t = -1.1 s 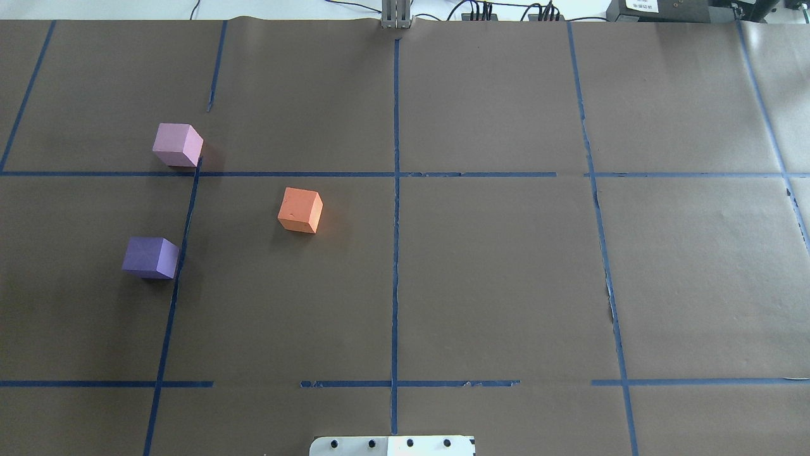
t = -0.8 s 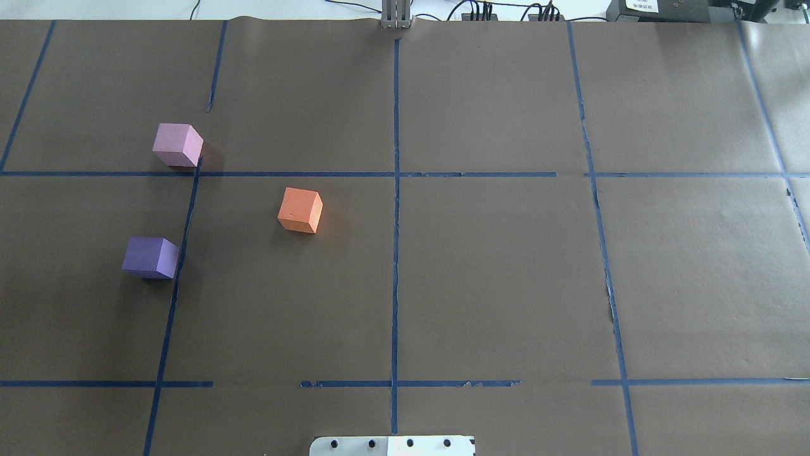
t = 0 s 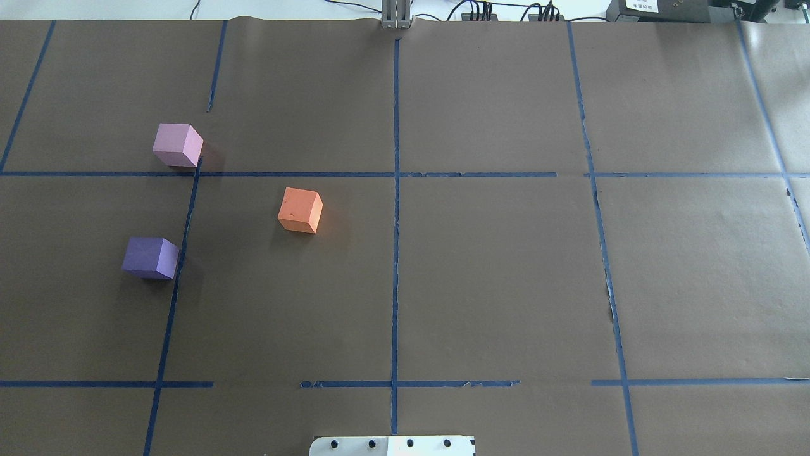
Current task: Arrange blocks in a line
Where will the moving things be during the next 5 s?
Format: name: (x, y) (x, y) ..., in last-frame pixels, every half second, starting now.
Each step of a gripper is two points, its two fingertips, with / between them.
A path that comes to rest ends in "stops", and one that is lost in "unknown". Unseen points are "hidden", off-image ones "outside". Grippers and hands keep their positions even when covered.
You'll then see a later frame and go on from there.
orange block: (300, 210) (300, 210) (300, 210) (300, 210) (300, 210) (290, 205) (242, 197) (182, 200) (166, 205) stops
robot's left gripper: outside (59, 96)/(100, 110) (221, 144)/(265, 154) (263, 176)/(306, 184) (279, 204)/(322, 210) (287, 216)/(317, 220) (234, 200)/(260, 202) (159, 211)/(184, 213) (153, 216)/(179, 219) (134, 201)/(176, 204) (66, 148)/(113, 152)

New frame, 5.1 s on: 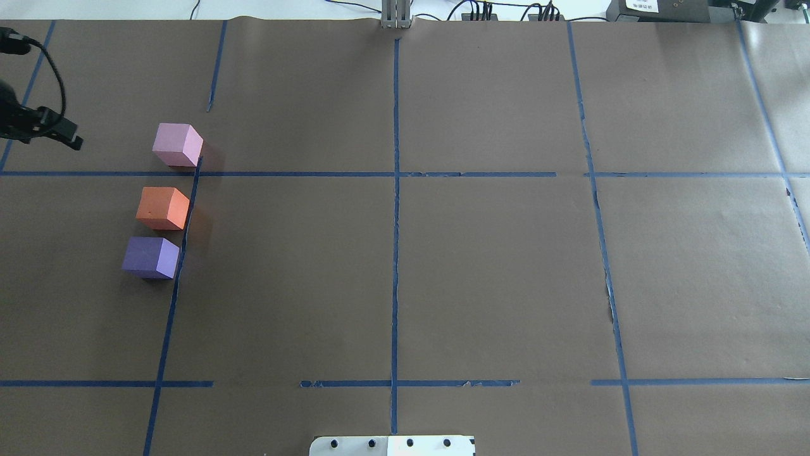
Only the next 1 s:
robot's left gripper: (30, 139)/(78, 146) outside outside

